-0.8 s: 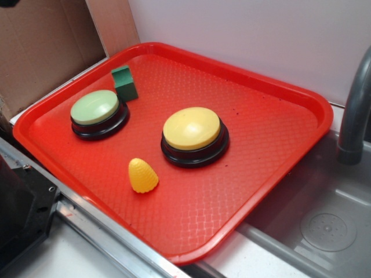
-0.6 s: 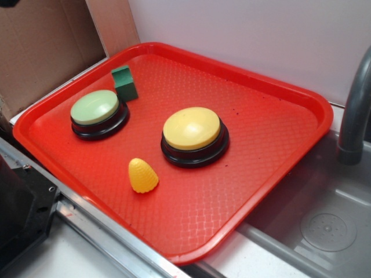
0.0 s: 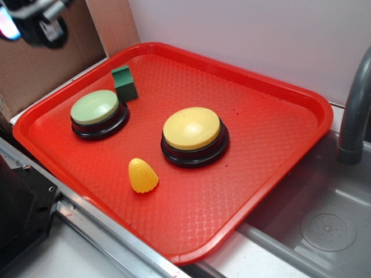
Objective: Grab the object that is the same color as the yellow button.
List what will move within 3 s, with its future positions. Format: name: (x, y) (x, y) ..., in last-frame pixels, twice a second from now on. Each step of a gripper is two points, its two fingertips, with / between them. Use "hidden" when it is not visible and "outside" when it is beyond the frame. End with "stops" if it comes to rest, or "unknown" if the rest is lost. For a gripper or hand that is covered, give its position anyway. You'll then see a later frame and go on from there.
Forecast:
yellow toy corn: (143, 176) (143, 176) (143, 176) (143, 176) (143, 176) (126, 162) (117, 153)
robot's right gripper: (25, 38)/(61, 43) (86, 112)/(129, 117) (115, 158)/(158, 166) (117, 178)/(162, 186) (120, 179)/(163, 186) (122, 184)/(150, 189) (117, 109)/(141, 117)

